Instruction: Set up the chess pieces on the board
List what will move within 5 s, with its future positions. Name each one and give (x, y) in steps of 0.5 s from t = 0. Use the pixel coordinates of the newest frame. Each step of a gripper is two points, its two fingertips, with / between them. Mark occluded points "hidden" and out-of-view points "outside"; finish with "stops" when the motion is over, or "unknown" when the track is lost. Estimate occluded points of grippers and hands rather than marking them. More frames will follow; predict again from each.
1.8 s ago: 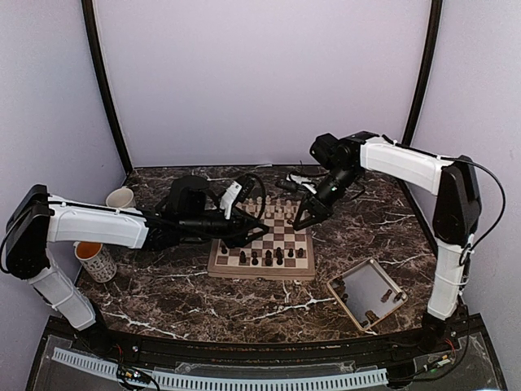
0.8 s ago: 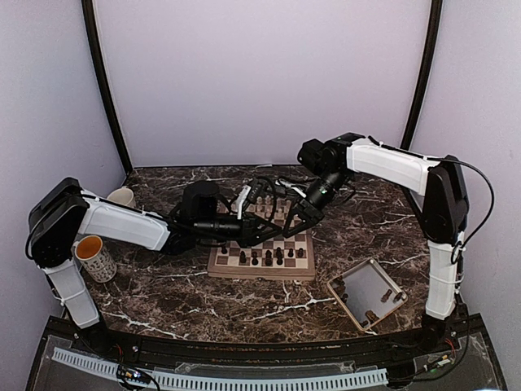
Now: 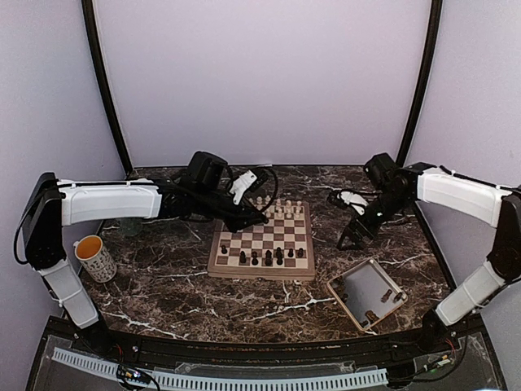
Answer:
dark chess pawn: (265, 221) (268, 234) (269, 244) (268, 249) stops
dark chess pawn: (397, 297) (397, 297) (397, 297) (397, 297) (397, 297) (397, 297) (397, 297) (397, 297) (397, 297) (397, 297) (399, 267)
robot's left gripper: (261, 217)/(264, 219) (266, 233)/(268, 236) (267, 241)/(268, 244) (269, 250)/(271, 254) (267, 248)/(268, 252) (266, 245)/(269, 253) (265, 239)/(269, 247) (269, 223)/(275, 231) (267, 207)/(275, 213) stops
robot's right gripper: (338, 248)/(350, 228) (344, 242)/(359, 221) (363, 209)/(380, 195) (361, 211)/(376, 198) (358, 214)/(372, 203) (357, 216)/(370, 205) (365, 229)/(374, 217) (397, 278)/(401, 265) (402, 295)/(405, 287) (400, 295)/(401, 292) (393, 273)/(394, 270)

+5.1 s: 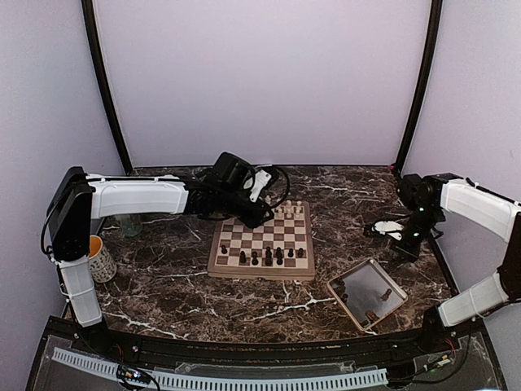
dark chess pawn: (399, 260) (347, 235) (302, 235) (274, 241) (268, 243) (268, 244) (268, 244) (268, 244) (266, 242) (257, 249) (257, 250)
robot's left gripper: (265, 211)/(273, 217) (247, 211)/(255, 216) (232, 207)/(241, 212) (232, 207)/(241, 211) (232, 210)/(241, 215) (249, 213)/(256, 218) (268, 232)/(275, 237) (265, 239)/(272, 243) (267, 239)/(269, 241) (257, 247)/(259, 249) (257, 248)/(260, 252)
robot's right gripper: (390, 265)/(391, 263) (342, 230)/(343, 227) (295, 237)/(296, 234) (272, 237)/(273, 234) (266, 239)/(269, 232) (316, 207)/(320, 201) (347, 224)/(351, 219) (344, 223)/(348, 218) stops

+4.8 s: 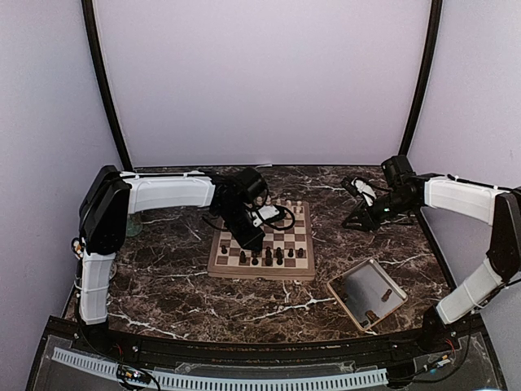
dark brown chess rook: (386, 296) (386, 296) (386, 296) (386, 296) (386, 296) (386, 296) (386, 296) (386, 296) (371, 280) (332, 238) (308, 235)
robot's left gripper: (258, 249)/(260, 251) (256, 247)/(259, 251) (259, 214)/(264, 220) (272, 205)/(277, 210) (272, 211)/(277, 216) (272, 213)/(277, 217) (270, 217)/(275, 221) (271, 216)/(277, 221) (272, 216)/(277, 221) (288, 220)/(294, 228) (294, 229)/(301, 240)
robot's right gripper: (343, 225)/(347, 220) (343, 226)/(347, 221) (358, 230)/(362, 223) (388, 267)/(391, 260) (389, 295)/(393, 288) (386, 303)/(392, 296) (382, 297)/(387, 291) (385, 298)/(389, 292) (377, 292)/(379, 289) (334, 237)/(335, 236) (315, 229)/(316, 230)

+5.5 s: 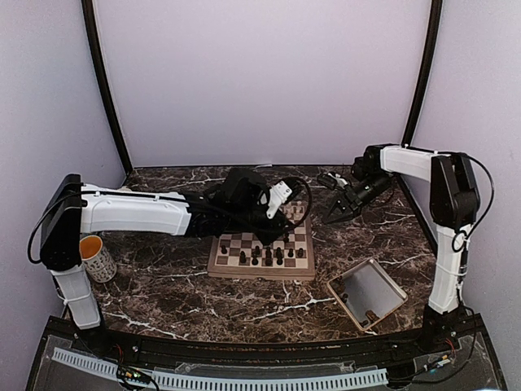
dark brown chess rook: (287, 237) (287, 237) (287, 237) (286, 236) (281, 232) (255, 232) (228, 250) (223, 254) stops
robot's left gripper: (283, 217)/(291, 226) (283, 220)/(291, 226) (284, 227)/(292, 234) (285, 236)/(290, 240) (283, 230)/(286, 233) (250, 225)/(253, 228) (228, 245)/(231, 248) (221, 252)/(224, 255) (221, 255)/(224, 258) (218, 256)/(224, 261) (237, 222)/(244, 227)
robot's right gripper: (324, 221)/(324, 223) (351, 207)/(356, 203) (361, 222)/(370, 214) (360, 220)/(369, 211) (360, 220)/(369, 212) (359, 222)/(368, 213) (358, 223)/(367, 214) (358, 224)/(367, 216) (357, 225)/(366, 217) (357, 227)/(365, 218) (362, 239)/(367, 229)

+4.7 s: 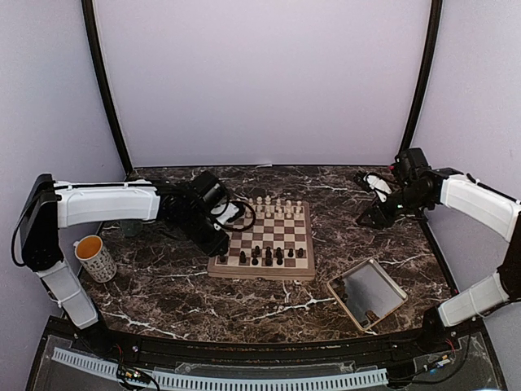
dark brown chess rook: (344, 297) (344, 297) (344, 297) (344, 297) (346, 297) (347, 295) (339, 284) (316, 263) (302, 255) (302, 259) (301, 261)
robot's left gripper: (219, 246)/(226, 252) (251, 211)/(258, 215) (259, 204)/(267, 208) (258, 207)/(266, 210) (258, 207)/(266, 210) (257, 208)/(265, 212) (254, 212)/(262, 216) (236, 203)/(245, 206) (229, 204)/(239, 207) stops
robot's right gripper: (358, 222)/(365, 213) (361, 269)/(363, 258) (348, 295)/(346, 280) (344, 300)/(343, 293) (347, 298)/(346, 295) (347, 289)/(346, 286) (344, 291)/(343, 288) (311, 246)/(311, 243) (301, 254)/(301, 250) (300, 261)/(300, 257) (300, 263)/(301, 257)

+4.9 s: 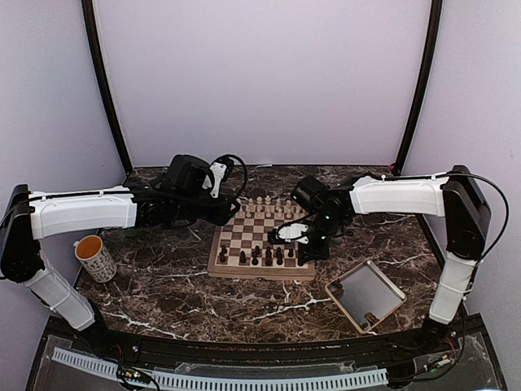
dark chess piece: (338, 292) (338, 292) (338, 292) (338, 292) (337, 293) (335, 279) (319, 269) hidden hidden hidden (313, 221)
robot's left gripper: (229, 204)/(239, 207) (232, 207)/(242, 211) (254, 216)/(262, 221) (258, 217)/(266, 223) (256, 221)/(264, 226) (262, 232)/(268, 241) (296, 251)/(297, 267) (313, 262)/(312, 278) (313, 262)/(312, 274) (311, 261)/(311, 268) (305, 226)/(308, 232)
robot's right gripper: (300, 262)/(300, 257) (316, 263)/(317, 254) (346, 281)/(346, 273) (340, 295)/(339, 287) (337, 299)/(336, 292) (339, 282)/(339, 278) (316, 270)/(315, 267) (314, 273)/(313, 270) (315, 274)/(314, 271) (316, 269)/(314, 265) (328, 213)/(327, 208)

